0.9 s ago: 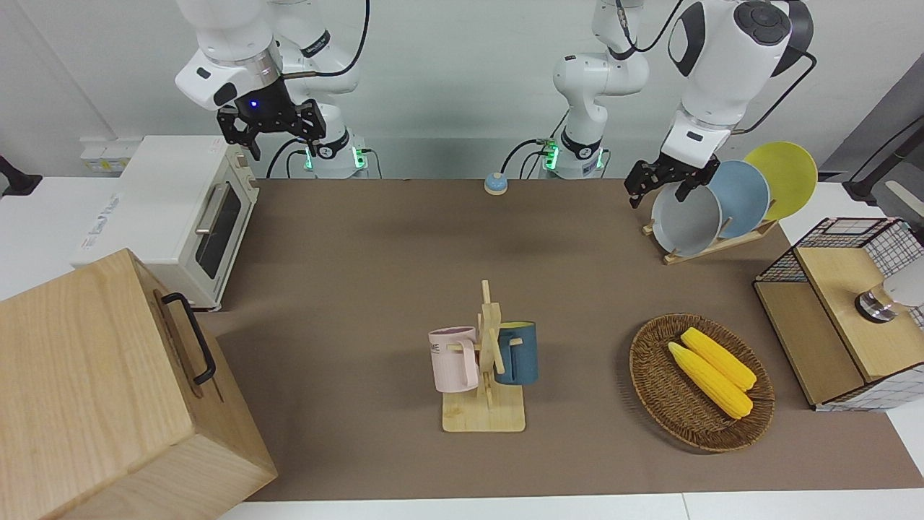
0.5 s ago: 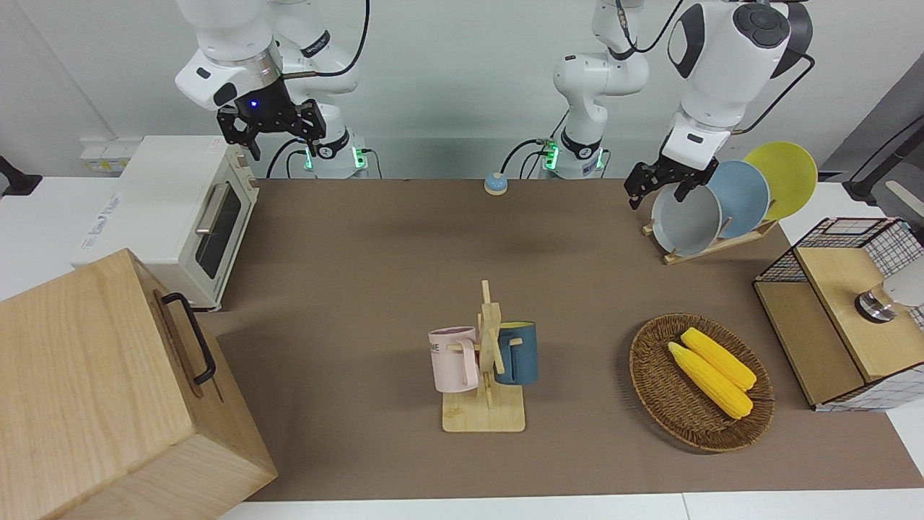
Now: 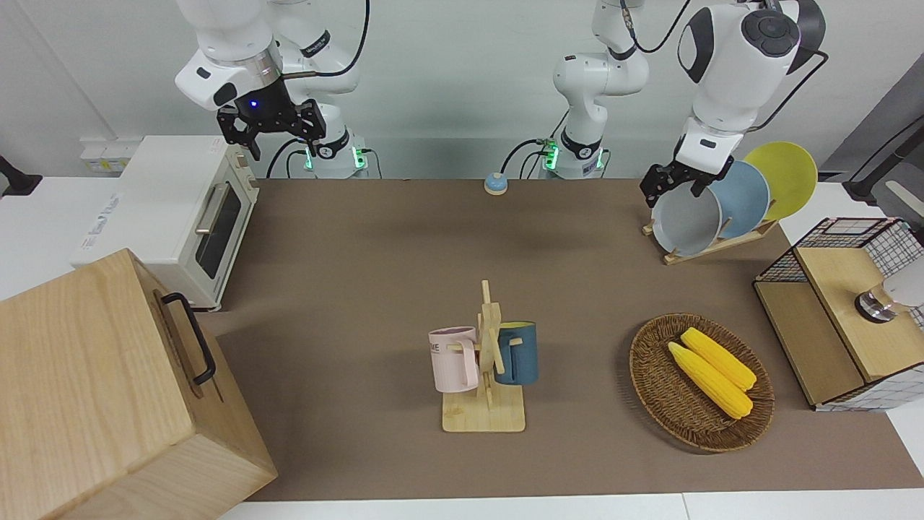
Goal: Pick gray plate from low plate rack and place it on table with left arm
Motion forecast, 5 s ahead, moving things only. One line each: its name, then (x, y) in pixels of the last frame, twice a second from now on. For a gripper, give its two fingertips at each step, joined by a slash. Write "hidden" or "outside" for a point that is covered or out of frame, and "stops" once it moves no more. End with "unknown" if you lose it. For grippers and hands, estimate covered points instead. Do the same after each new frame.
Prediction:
gray plate: (686, 220) (686, 220) (686, 220) (686, 220) (690, 217) (697, 207) (650, 205) (593, 216) (577, 232) (564, 247) (563, 260)
robot's left gripper: (652, 204)/(694, 194) (680, 201)/(725, 188) (696, 205)/(738, 192) (696, 216)/(725, 208) (707, 214)/(714, 212) (713, 205)/(720, 203) (674, 201)/(680, 200) (617, 212)/(623, 212) (587, 233)/(592, 232) (581, 234)/(607, 232) (587, 234)/(622, 230)

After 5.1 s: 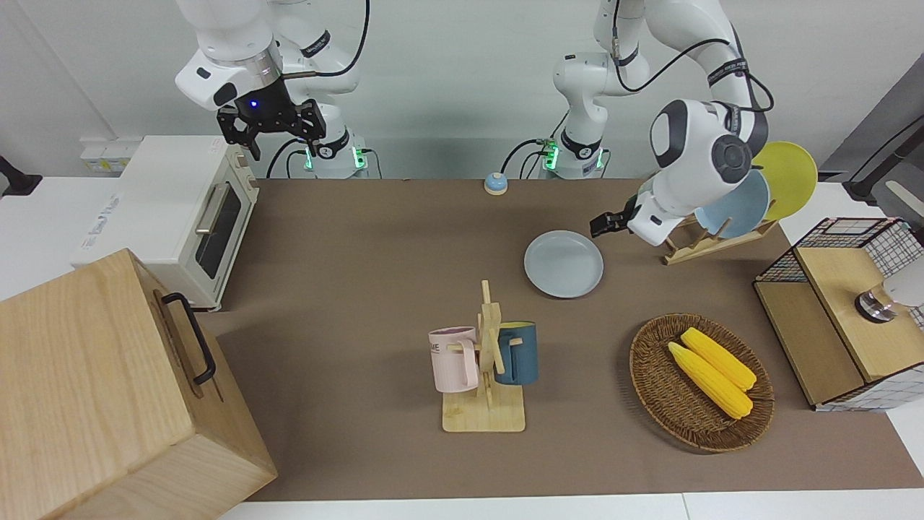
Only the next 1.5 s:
robot's left gripper: (595, 235)/(630, 230) (635, 228)/(673, 222) (656, 208)/(697, 202) (663, 203)/(705, 196)

